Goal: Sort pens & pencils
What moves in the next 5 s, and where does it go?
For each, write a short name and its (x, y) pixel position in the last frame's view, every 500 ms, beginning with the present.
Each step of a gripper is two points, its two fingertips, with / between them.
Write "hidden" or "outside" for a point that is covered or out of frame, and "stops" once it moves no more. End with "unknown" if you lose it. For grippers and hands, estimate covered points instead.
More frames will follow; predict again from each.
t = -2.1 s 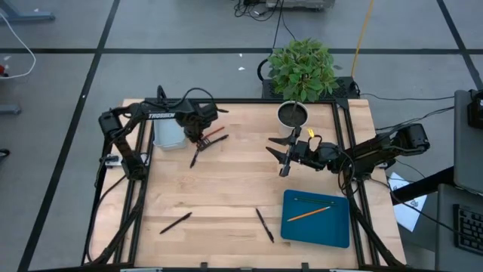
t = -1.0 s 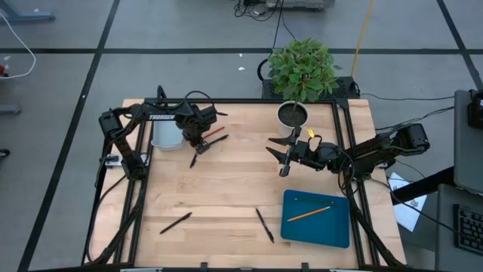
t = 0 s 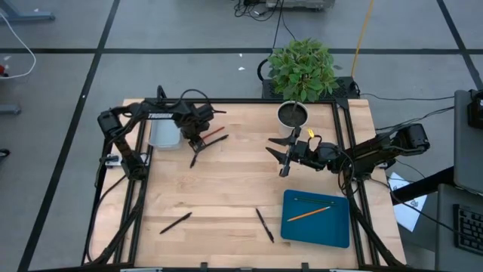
robot's left gripper: (192, 140)/(195, 145) (192, 141)/(195, 146) (194, 145)/(195, 146) (198, 145)/(198, 145) (201, 147)/(201, 147) (205, 148)/(205, 148) (200, 148)/(200, 148) stops

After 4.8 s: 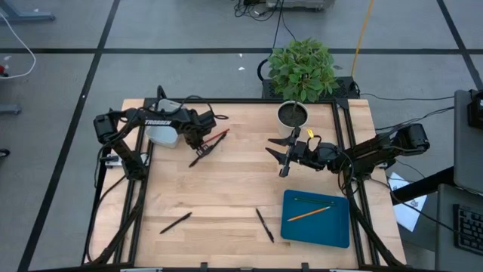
red pencil: (215, 137) (214, 135) (214, 133) (214, 133) (214, 133) (214, 133) (214, 134) (213, 137) hidden hidden (219, 147)
robot's right gripper: (266, 147)/(268, 140) (266, 147)/(268, 140) (251, 147)/(253, 140) (238, 133)/(239, 127) (228, 127)/(231, 122) (228, 117)/(231, 115) (221, 123)/(224, 121) (218, 130)/(222, 126) (228, 133)/(231, 129) (232, 130)/(234, 125) (239, 143)/(240, 138)

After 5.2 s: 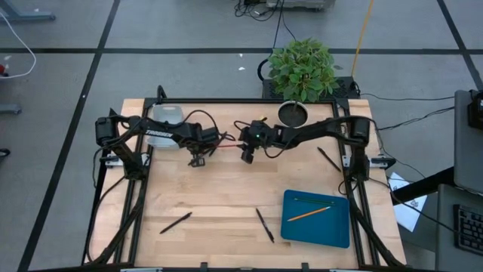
red pencil: (220, 147) (222, 146) (222, 146) (222, 146) (223, 144) (223, 144) (226, 140) (248, 138) (259, 143) (261, 145) (271, 176)
robot's left gripper: (200, 148)/(200, 149) (202, 148)/(202, 149) (202, 149)/(202, 149) (202, 149)/(202, 149) (202, 148)/(203, 150) (200, 143)/(201, 151) (200, 136)/(202, 144) (216, 135)/(216, 144) (214, 141)/(213, 150) stops
robot's right gripper: (237, 145)/(238, 140) (232, 146)/(233, 141) (234, 148)/(236, 143) (234, 147)/(235, 146) (235, 146)/(235, 145) (235, 146)/(235, 146) (237, 143)/(237, 143) (262, 142)/(262, 141) (277, 148)/(277, 148) (277, 150)/(277, 150) (282, 181)/(282, 180)

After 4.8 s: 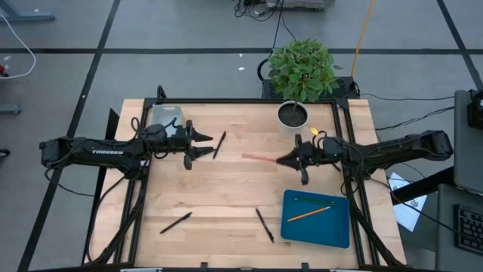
red pencil: (261, 158) (285, 204) (296, 210) (307, 216) (309, 219) (309, 223) stops
robot's right gripper: (277, 160)/(277, 159) (303, 201)/(303, 200) (330, 212)/(330, 212) (326, 216)/(327, 214) (317, 214)/(318, 212) (292, 156)/(293, 152) (289, 140)/(292, 133) (285, 137)/(289, 128) (284, 139)/(288, 130) (287, 143)/(292, 136) (321, 151)/(328, 146)

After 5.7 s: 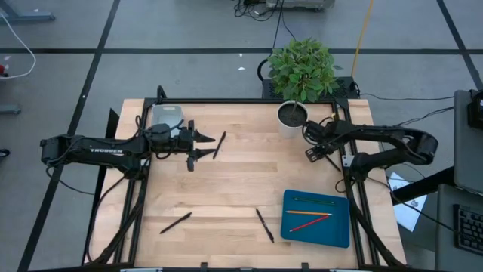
black pen: (329, 159) (326, 161) (326, 161) (321, 164) (313, 165) (313, 165) (313, 165) (313, 166) (312, 166) (312, 167) (296, 168)
robot's right gripper: (321, 154)/(329, 150) (319, 156)/(322, 154) (321, 155)/(321, 155) (314, 156)/(314, 156) (291, 156)/(291, 156) (290, 164)/(292, 160) (298, 162)/(302, 154) (302, 165)/(306, 159) (305, 164)/(306, 163) (301, 161)/(302, 160) (284, 154)/(284, 154)

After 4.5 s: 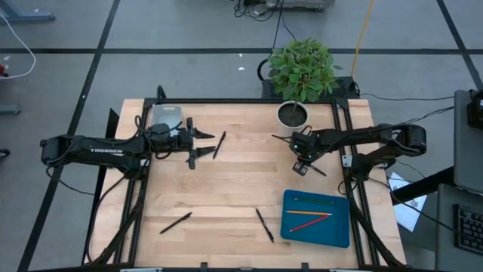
black pen: (312, 167) (296, 168) (296, 168) (297, 168) (296, 167) (296, 166) (291, 158) (275, 155) (260, 147) (255, 145) (247, 147)
robot's left gripper: (215, 137)/(216, 147) (215, 136)/(216, 146) (215, 136)/(216, 146) (215, 136)/(216, 146) (215, 136)/(216, 146) (215, 134)/(216, 144) (215, 135)/(216, 144) (215, 135)/(216, 144) (215, 132)/(216, 142) (216, 140)/(216, 150) (226, 141)/(226, 150)
robot's right gripper: (301, 161)/(302, 160) (284, 154)/(284, 154) (282, 163)/(283, 161) (302, 171)/(304, 166) (306, 177)/(309, 173) (308, 172)/(308, 171) (298, 165)/(299, 165) (277, 158)/(277, 158) (257, 146)/(257, 145) (255, 147)/(255, 147) (248, 148)/(248, 147)

